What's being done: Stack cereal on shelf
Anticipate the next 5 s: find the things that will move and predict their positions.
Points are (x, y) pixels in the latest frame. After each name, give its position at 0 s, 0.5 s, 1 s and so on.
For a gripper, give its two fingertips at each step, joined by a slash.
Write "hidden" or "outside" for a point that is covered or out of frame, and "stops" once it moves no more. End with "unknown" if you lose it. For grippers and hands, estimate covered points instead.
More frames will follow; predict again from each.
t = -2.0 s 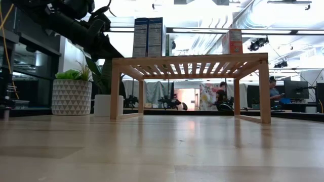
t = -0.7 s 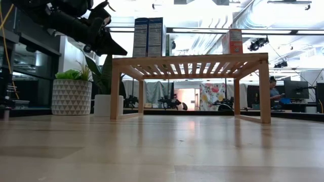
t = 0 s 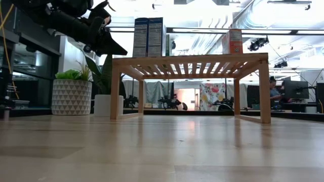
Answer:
orange Mini-Wheats cereal box: hidden hidden hidden hidden hidden hidden hidden hidden hidden (187, 1) (206, 2)

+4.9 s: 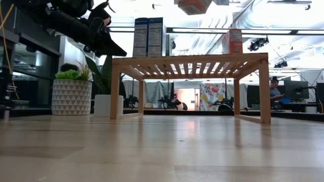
orange Mini-Wheats cereal box: (197, 0) (258, 13) (254, 26) (253, 29) (251, 32) stops
robot's right gripper: outside outside (254, 10)/(263, 15) (249, 23)/(258, 26) (246, 24)/(255, 27) (246, 24)/(255, 27) (246, 24)/(256, 27) (245, 23)/(257, 28) (241, 22)/(256, 28) (242, 20)/(258, 26) (241, 3)/(255, 12)

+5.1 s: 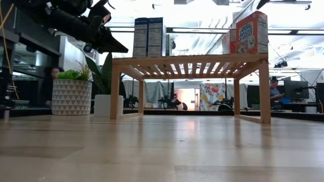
robot's right gripper: (242, 2)/(256, 10) (262, 13)/(277, 21) (283, 43)/(300, 49) (264, 39)/(277, 47) (260, 35)/(273, 45) (257, 36)/(269, 45) (255, 36)/(267, 45) (252, 37)/(265, 44) (248, 38)/(262, 44) (238, 41)/(251, 47) (236, 41)/(248, 49)

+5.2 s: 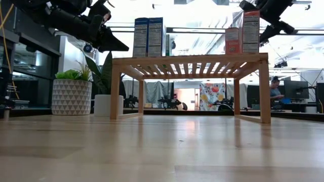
orange Mini-Wheats cereal box: (249, 33) (249, 33) (247, 32) (244, 32) stops
robot's left gripper: (128, 50)/(128, 50) (128, 50)/(128, 50) (128, 49)/(128, 49) (128, 49)/(128, 49) (128, 49)/(128, 49) (128, 49)/(128, 49) (102, 10)/(102, 10) (84, 31)/(84, 31) (81, 37)/(81, 37) (80, 41)/(80, 41) (80, 41)/(80, 41)
robot's right gripper: (238, 39)/(251, 46) (252, 34)/(264, 43) (253, 40)/(265, 52) (252, 40)/(264, 51) (247, 43)/(260, 53) (251, 36)/(262, 47) (254, 34)/(264, 44) (256, 31)/(265, 42) (261, 23)/(264, 38) outside/(280, 1) outside

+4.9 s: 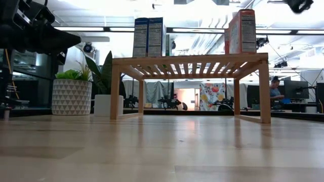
robot's right gripper: outside outside outside outside/(285, 2) (301, 0)/(271, 16) (288, 23)/(264, 34) (289, 20)/(266, 39) (288, 19)/(266, 41) (286, 24)/(264, 38) (283, 26)/(262, 36) (262, 36)/(261, 36)

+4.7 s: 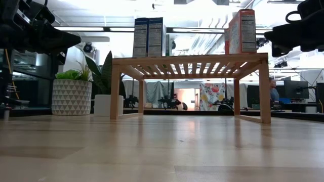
robot's right gripper: (274, 30)/(265, 35) (257, 40)/(257, 40) (255, 42)/(255, 42) stops

